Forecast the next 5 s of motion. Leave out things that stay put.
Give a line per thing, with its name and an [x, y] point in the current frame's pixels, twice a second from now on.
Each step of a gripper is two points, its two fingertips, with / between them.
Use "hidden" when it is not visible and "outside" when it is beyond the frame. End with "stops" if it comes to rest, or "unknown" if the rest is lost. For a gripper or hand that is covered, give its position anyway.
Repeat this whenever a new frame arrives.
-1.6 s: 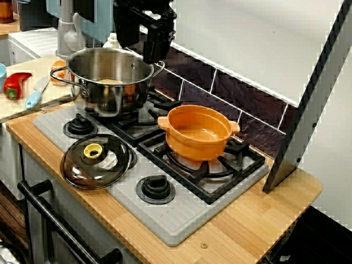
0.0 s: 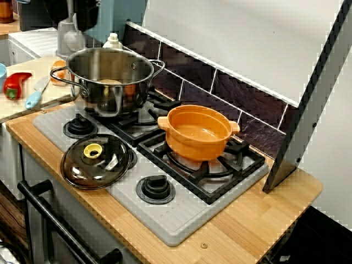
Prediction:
salmon sushi toy: [63, 73] [63, 73] [63, 73] [63, 73] [63, 73] [63, 73] [63, 73] [63, 73] [62, 73] [61, 73] [67, 67]
black robot gripper: [57, 21]/[84, 31] [49, 23]/[77, 33] [42, 25]/[70, 35] [47, 35]/[75, 45] [48, 45]/[76, 56] [47, 51]/[75, 62] [46, 58]/[74, 69] [44, 65]/[73, 76] [46, 69]/[72, 78] [49, 70]/[68, 77] [55, 63]/[74, 69]

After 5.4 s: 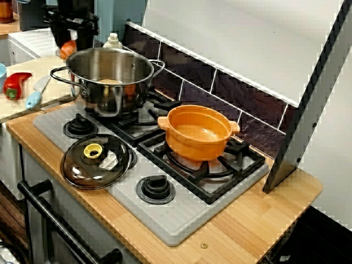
salmon sushi toy: [74, 52] [85, 46] [96, 41] [107, 35] [128, 45] [152, 59] [175, 73] [192, 91] [203, 111] [208, 116] [210, 111]
large steel pot: [109, 81] [113, 84] [116, 86] [119, 89] stops
black robot gripper: [64, 48]/[83, 54] [75, 42]/[94, 49] [86, 36]/[104, 43] [97, 30]/[114, 37] [118, 40]/[136, 48] [141, 54]/[160, 63] [164, 68]/[183, 77] [181, 85]/[200, 96] [193, 104]/[212, 116] [198, 110]/[218, 122] [200, 105]/[219, 117]

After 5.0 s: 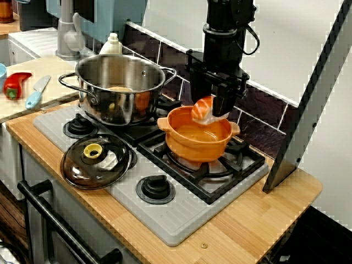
salmon sushi toy: [210, 111] [206, 109] [208, 106] [208, 107] [203, 108] [193, 115] [196, 130] [209, 133] stops
black robot gripper: [200, 105]/[219, 117] [197, 103]/[216, 115] [199, 100]/[218, 111] [198, 101]/[217, 112] [194, 102]/[212, 114] [182, 105]/[202, 116] [173, 108]/[197, 120] [166, 108]/[191, 123] [162, 92]/[188, 106] [138, 95]/[162, 111] [121, 102]/[144, 119]

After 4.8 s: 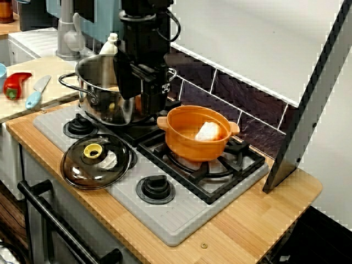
black robot gripper: [128, 99]/[151, 115] [111, 106]/[134, 124] [97, 112]/[119, 132] [86, 118]/[106, 139] [84, 124]/[103, 147] [80, 129]/[98, 153] [77, 135]/[96, 160] [79, 140]/[99, 165] [81, 142]/[101, 167] [82, 143]/[102, 168] [84, 144]/[105, 169]

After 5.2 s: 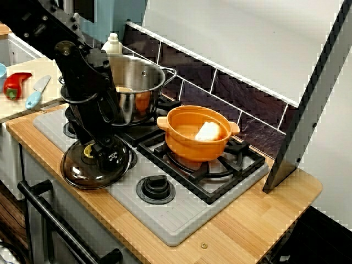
glass lid with yellow knob: [96, 162] [96, 162] [96, 162] [101, 153] [107, 147] [117, 142] [125, 137] [136, 132] [148, 130] [163, 127] [183, 118]
black robot gripper: [85, 145]/[106, 169] [88, 148]/[105, 168] [91, 152]/[104, 167] [96, 144]/[109, 158] [102, 137]/[115, 152] [112, 130]/[126, 143] [121, 124]/[135, 136] [131, 119]/[145, 130] [141, 116]/[155, 127] [156, 113]/[170, 124] [175, 106]/[189, 116]

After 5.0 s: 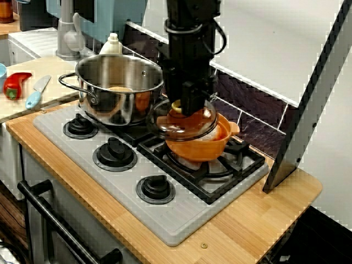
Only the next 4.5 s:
glass lid with yellow knob: [183, 118] [189, 111] [196, 108] [196, 112] [197, 113] [198, 113] [199, 117] [198, 122] stops
black robot gripper: [175, 106]/[189, 116] [182, 98]/[196, 107] [190, 95]/[205, 104] [190, 98]/[204, 108] [191, 100]/[205, 109] [193, 100]/[206, 109] [194, 104]/[208, 113] [190, 107]/[210, 120] [186, 107]/[212, 125] [183, 106]/[208, 125]

